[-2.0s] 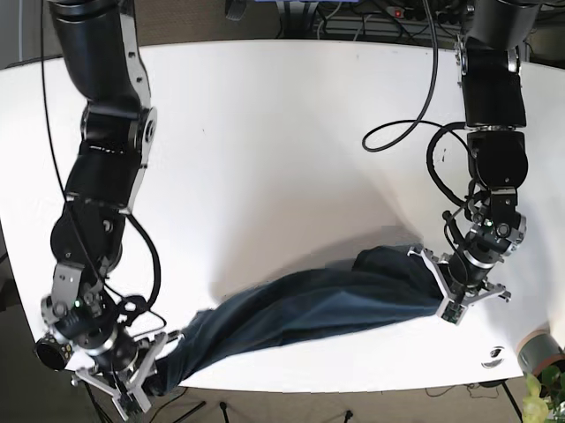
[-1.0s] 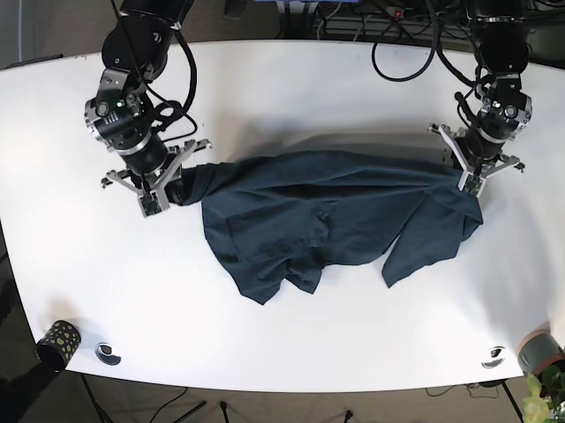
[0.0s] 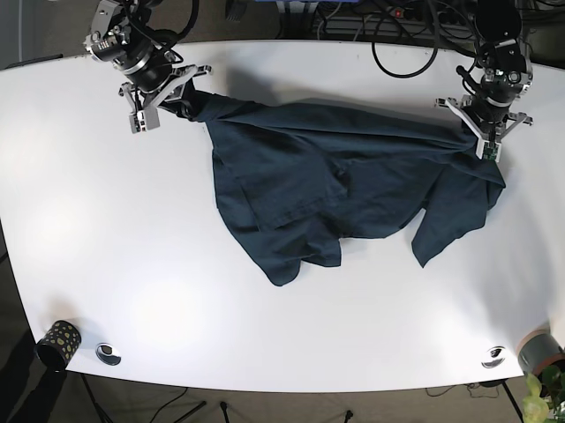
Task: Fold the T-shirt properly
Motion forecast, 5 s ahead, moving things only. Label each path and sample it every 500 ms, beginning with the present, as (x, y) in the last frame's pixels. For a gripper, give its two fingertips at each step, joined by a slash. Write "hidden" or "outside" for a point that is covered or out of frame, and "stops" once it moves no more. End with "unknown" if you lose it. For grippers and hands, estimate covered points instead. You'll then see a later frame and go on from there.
dark blue T-shirt: (338, 177) (343, 182) (347, 182) (347, 182) (348, 181) (349, 181) (350, 181) (347, 176) (343, 175) (342, 175) (332, 179)
robot's left gripper: (477, 144)/(472, 143) (516, 161)/(476, 158) (536, 184)/(494, 185) (515, 176)/(474, 172) (500, 166)/(459, 156) (508, 184)/(468, 171) (518, 230)/(476, 223) (483, 274)/(446, 278) (447, 270)/(414, 271) (429, 261)/(416, 260) (441, 248)/(440, 248)
robot's right gripper: (193, 116)/(187, 116) (200, 143)/(166, 149) (198, 179)/(162, 186) (213, 202)/(183, 202) (255, 209)/(228, 211) (251, 221)/(239, 221) (238, 222)/(237, 222) (228, 214)/(227, 214) (226, 208)/(225, 208) (224, 213)/(223, 213) (206, 231)/(205, 231)

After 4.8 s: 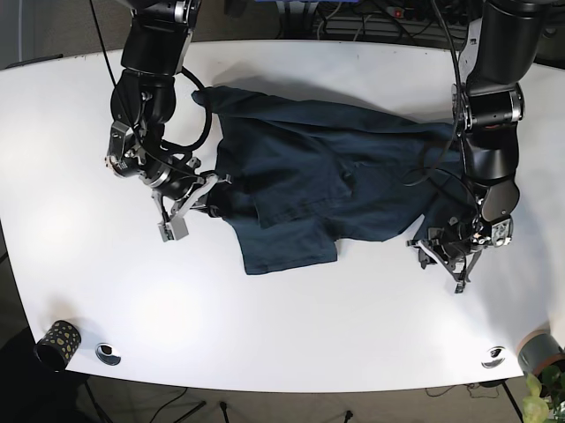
dark blue T-shirt: (342, 174) (318, 186) (313, 291) (309, 291) (304, 292) (308, 267) (312, 239) (310, 261) (307, 314) (303, 363) (297, 361)
robot's left gripper: (429, 257)/(427, 257) (469, 281)/(467, 280) (517, 341)/(516, 341) (561, 386)/(559, 386) (546, 341)/(544, 341) (524, 258)/(522, 258) (494, 223)/(492, 222) (501, 305)/(499, 305) (523, 408)/(521, 408) outside outside
robot's right gripper: (221, 214)/(220, 215) (188, 266)/(187, 267) (151, 352)/(150, 352) outside (105, 355)/(104, 356) (118, 254)/(117, 254) (146, 199)/(145, 199) (126, 277)/(125, 277) (113, 394)/(111, 394) outside outside

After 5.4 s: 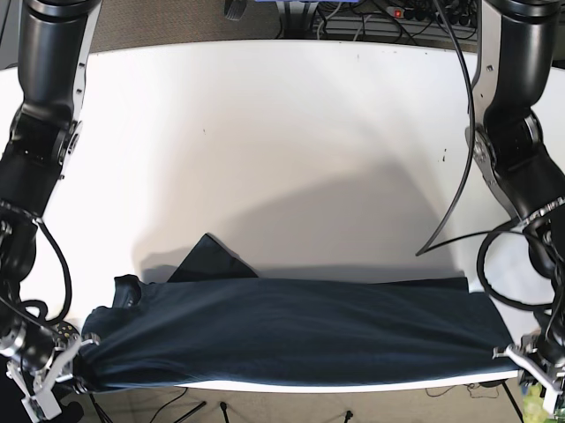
dark blue T-shirt: (296, 328) (300, 288) (305, 248) (307, 231) (308, 231) (309, 234) (309, 234) (309, 234) (309, 234) (315, 223) (324, 192)
robot's left gripper: (527, 384)/(526, 384) (517, 301)/(515, 300) (511, 210)/(510, 210) (512, 195)/(510, 194) (495, 232)/(493, 232) (498, 241)/(497, 241) (524, 247)/(486, 244) (525, 222)/(490, 217) (503, 218)/(468, 210) (487, 203)/(484, 203) (511, 143)/(508, 142)
robot's right gripper: (94, 386)/(92, 386) (94, 292)/(92, 292) (109, 204)/(108, 205) (121, 173)/(119, 173) (133, 188)/(132, 188) (141, 201)/(139, 201) (131, 192)/(102, 192) (143, 161)/(117, 160) (157, 163)/(131, 163) (149, 157)/(147, 157) (148, 116)/(146, 117)

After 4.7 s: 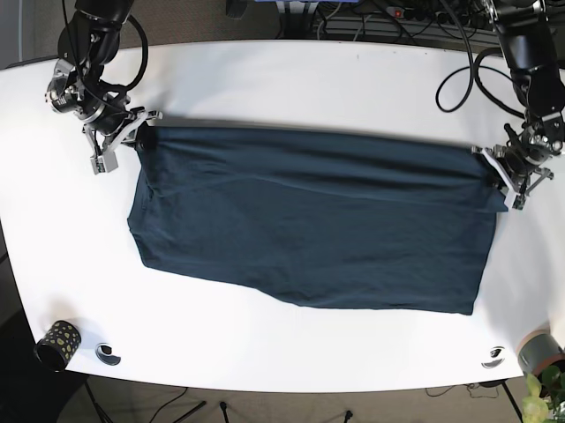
dark blue T-shirt: (319, 216) (327, 176) (332, 152) (332, 152) (332, 152) (332, 152) (332, 152) (332, 152) (332, 153) (330, 162) (329, 170)
robot's left gripper: (495, 180)/(492, 179) (515, 124)/(513, 123) (540, 127)/(513, 120) (553, 215)/(524, 208) (529, 259)/(503, 258) (520, 251)/(496, 255) (512, 254)/(487, 255) (517, 253)/(493, 255) (519, 251)/(495, 254) (490, 251)/(482, 251) (491, 263)/(490, 263)
robot's right gripper: (147, 144)/(145, 144) (149, 97)/(147, 97) (158, 96)/(130, 103) (145, 170)/(117, 176) (149, 218)/(126, 219) (176, 223)/(153, 223) (171, 218)/(156, 217) (167, 215)/(165, 215) (170, 215)/(168, 215) (171, 215)/(169, 215) (164, 240)/(162, 240)

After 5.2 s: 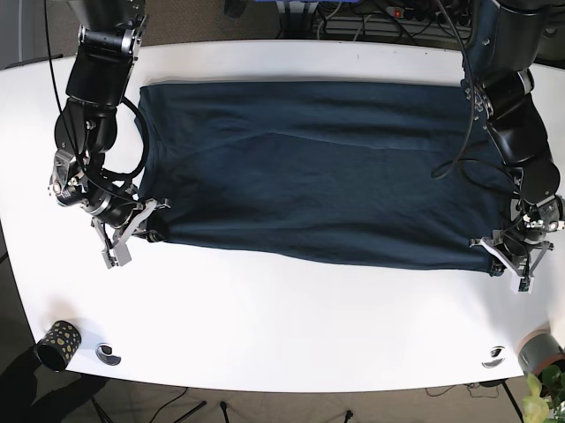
dark blue T-shirt: (328, 174) (333, 160) (334, 149) (335, 140) (335, 130) (335, 130) (337, 130) (339, 128) (341, 127) stops
robot's left gripper: (496, 270)/(495, 270) (513, 246)/(512, 246) (528, 200)/(527, 200) (535, 159)/(534, 158) (536, 158)/(509, 150) (535, 159)/(508, 152) (531, 152)/(504, 145) (529, 152)/(502, 145) (529, 152)/(502, 145) (531, 161)/(505, 155) (532, 169)/(505, 163)
robot's right gripper: (162, 236)/(160, 237) (164, 213)/(162, 214) (161, 169)/(158, 170) (169, 145)/(162, 147) (195, 158)/(160, 171) (237, 168)/(210, 178) (248, 173)/(243, 175) (235, 173)/(234, 174) (213, 130)/(212, 130) (211, 117)/(191, 124) (241, 121)/(213, 136)

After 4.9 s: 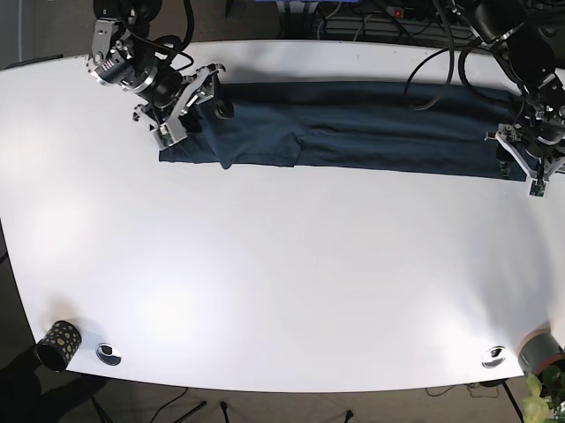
dark blue T-shirt: (344, 128) (343, 134) (334, 166) (336, 167) (337, 166) (334, 165) (309, 168) (285, 172) (281, 172) stops
robot's left gripper: (537, 177)/(508, 171) (523, 149)/(497, 144) (508, 173)/(483, 171) (542, 161)/(513, 166) (531, 160)/(501, 165) (499, 168)/(495, 168) (430, 186)/(426, 184) (352, 200)/(348, 198) (338, 208)/(308, 192) (359, 228)/(326, 211) (376, 189)/(372, 187)
robot's right gripper: (227, 119)/(198, 132) (241, 118)/(214, 133) (214, 165)/(188, 176) stops

